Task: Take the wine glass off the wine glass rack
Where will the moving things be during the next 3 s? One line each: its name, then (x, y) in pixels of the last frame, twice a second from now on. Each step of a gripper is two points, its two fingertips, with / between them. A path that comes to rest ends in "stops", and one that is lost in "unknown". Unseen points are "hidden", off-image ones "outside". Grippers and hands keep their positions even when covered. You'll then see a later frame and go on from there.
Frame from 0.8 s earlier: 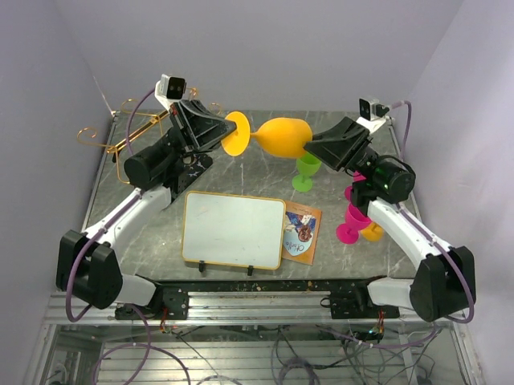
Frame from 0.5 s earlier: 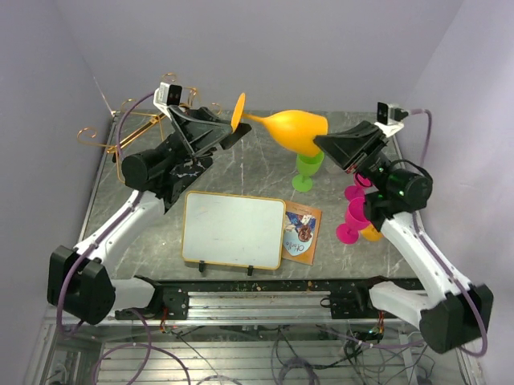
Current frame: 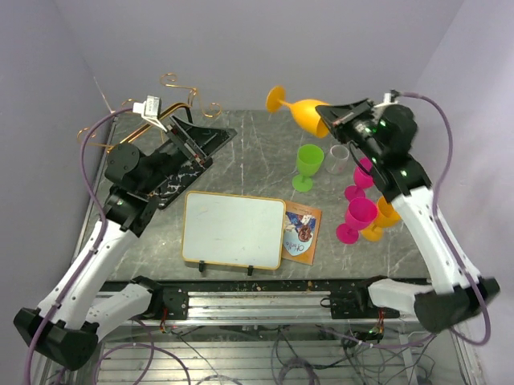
orange plastic wine glass: (303, 113) (280, 147) (276, 168) (279, 175) stops
robot's left gripper: (228, 135)/(233, 130) (199, 137)/(214, 131) (194, 143)/(213, 137) (192, 143)/(211, 137) (189, 143)/(208, 138) (181, 142)/(202, 137) (127, 137)/(155, 130)
robot's right gripper: (317, 108)/(317, 109) (272, 140)/(273, 141) (268, 158)/(269, 158) (270, 165)/(271, 165) (267, 160)/(275, 163) (286, 124)/(310, 135) (350, 123)/(383, 134)

